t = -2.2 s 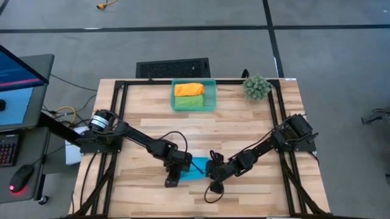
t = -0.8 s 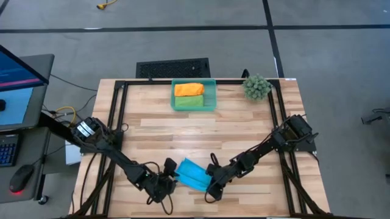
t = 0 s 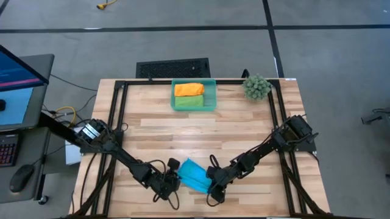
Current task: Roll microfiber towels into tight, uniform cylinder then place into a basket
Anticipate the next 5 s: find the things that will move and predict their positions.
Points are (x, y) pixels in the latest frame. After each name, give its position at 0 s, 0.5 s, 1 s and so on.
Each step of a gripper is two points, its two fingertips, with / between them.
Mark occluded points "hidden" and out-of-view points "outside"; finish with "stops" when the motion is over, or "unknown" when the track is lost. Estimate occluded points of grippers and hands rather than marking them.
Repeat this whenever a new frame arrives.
robot's left gripper: (180, 178)/(180, 179) (177, 186)/(177, 186) (178, 182)/(178, 182) (177, 181)/(177, 181) (177, 181)/(177, 182) (177, 182)/(177, 182) (176, 182)/(176, 183) (173, 181)/(173, 186) (171, 177)/(170, 183) (176, 190)/(173, 196) (180, 178)/(178, 184)
robot's right gripper: (208, 193)/(208, 192) (212, 203)/(211, 199) (216, 209)/(213, 200) (208, 190)/(206, 185) (208, 187)/(205, 179) (207, 180)/(205, 172) (206, 177)/(206, 176) (206, 188)/(206, 187) (207, 191)/(207, 191) (206, 191)/(206, 191) (208, 194)/(208, 194)

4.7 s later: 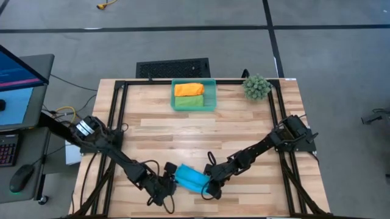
blue microfiber towel: (193, 179) (196, 178) (199, 179) (200, 179) stops
robot's left gripper: (178, 184)/(176, 189) (181, 177)/(179, 182) (186, 174)/(184, 180) (189, 171)/(187, 176) (189, 172)/(188, 177) (188, 174)/(187, 177) (188, 174)/(187, 177) (187, 174)/(187, 178) (183, 182)/(184, 184) stops
robot's right gripper: (206, 192)/(207, 191) (209, 194)/(209, 194) (210, 195)/(210, 194) (211, 196)/(211, 195) (210, 196)/(210, 195) (211, 200)/(212, 194) (217, 194)/(218, 187) (220, 187)/(219, 179) (221, 192)/(220, 187) (216, 195)/(213, 190) (216, 203)/(211, 194)

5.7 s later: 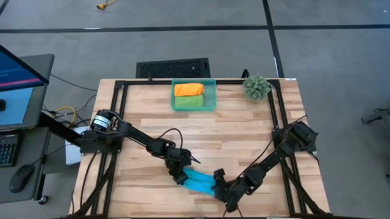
blue microfiber towel: (200, 182) (199, 181) (198, 179) (197, 178) (197, 178) (196, 178) (197, 178) (197, 183) (194, 188) (192, 188) (191, 190)
robot's left gripper: (181, 183)/(182, 185) (181, 183)/(182, 186) (182, 181)/(182, 184) (181, 177)/(179, 180) (178, 187)/(176, 191) (184, 177)/(181, 184) (186, 174)/(184, 180) (184, 177)/(184, 178) (174, 191)/(174, 191) (175, 182)/(175, 182) (174, 185)/(174, 185)
robot's right gripper: (214, 198)/(211, 189) (214, 193)/(213, 186) (214, 189)/(213, 188) (214, 189)/(213, 188) (213, 189)/(213, 188) (213, 190)/(213, 189) (213, 191)/(213, 190) (214, 196)/(214, 195) (210, 204)/(210, 203) stops

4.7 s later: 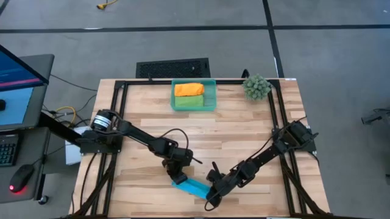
robot's left gripper: (175, 183)/(175, 183) (174, 185)/(174, 185) (174, 185)/(174, 185) (174, 185)/(174, 185) (174, 185)/(174, 185) (174, 185)/(174, 185) (175, 184)/(176, 186) (176, 178)/(177, 183) (179, 173)/(178, 179) (186, 175)/(184, 180) (186, 173)/(184, 179)
robot's right gripper: (211, 202)/(212, 202) (210, 207)/(211, 203) (215, 216)/(214, 208) (207, 205)/(205, 197) (205, 199)/(203, 192) (206, 199)/(205, 194) stops

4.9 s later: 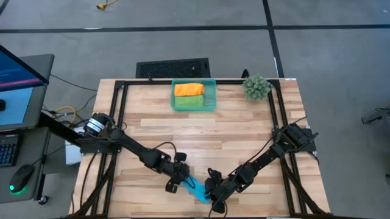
blue microfiber towel: (194, 188) (195, 188) (196, 187) (198, 186) (199, 185) (199, 184) (198, 183) (196, 176) (193, 156) (191, 127) (191, 101)
robot's left gripper: (186, 173)/(185, 179) (183, 178)/(183, 181) (183, 179)/(183, 180) (184, 178)/(184, 179) (184, 178)/(184, 178) (185, 177)/(185, 177) (186, 174)/(186, 175) (186, 171)/(186, 172) (183, 153)/(183, 153) (182, 126)/(182, 127) (183, 100)/(183, 101)
robot's right gripper: (207, 199)/(207, 194) (207, 200)/(207, 194) (206, 200)/(206, 192) (208, 188)/(208, 180) (209, 186)/(212, 176) (208, 193)/(210, 184) (209, 190)/(210, 188) (210, 182)/(210, 182) (204, 159)/(204, 158) (201, 128)/(201, 127) (202, 101)/(202, 101)

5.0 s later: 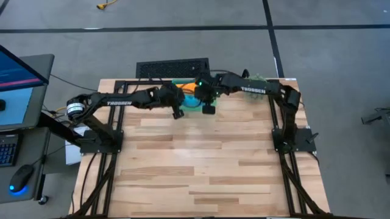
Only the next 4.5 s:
robot's left gripper: (183, 100)/(183, 101) (182, 95)/(182, 95) (180, 102)/(180, 102) (180, 100)/(180, 100) (180, 104)/(180, 105) (179, 103)/(180, 106) (180, 101)/(182, 106) (178, 98)/(179, 103) (176, 99)/(177, 104) (174, 96)/(175, 102)
robot's right gripper: (202, 101)/(202, 101) (203, 95)/(203, 94) (204, 102)/(204, 102) (205, 102)/(205, 101) (206, 104)/(205, 103) (206, 106)/(206, 102) (209, 103)/(208, 96) (199, 104)/(198, 100) (196, 104)/(195, 101) (195, 107)/(195, 106)

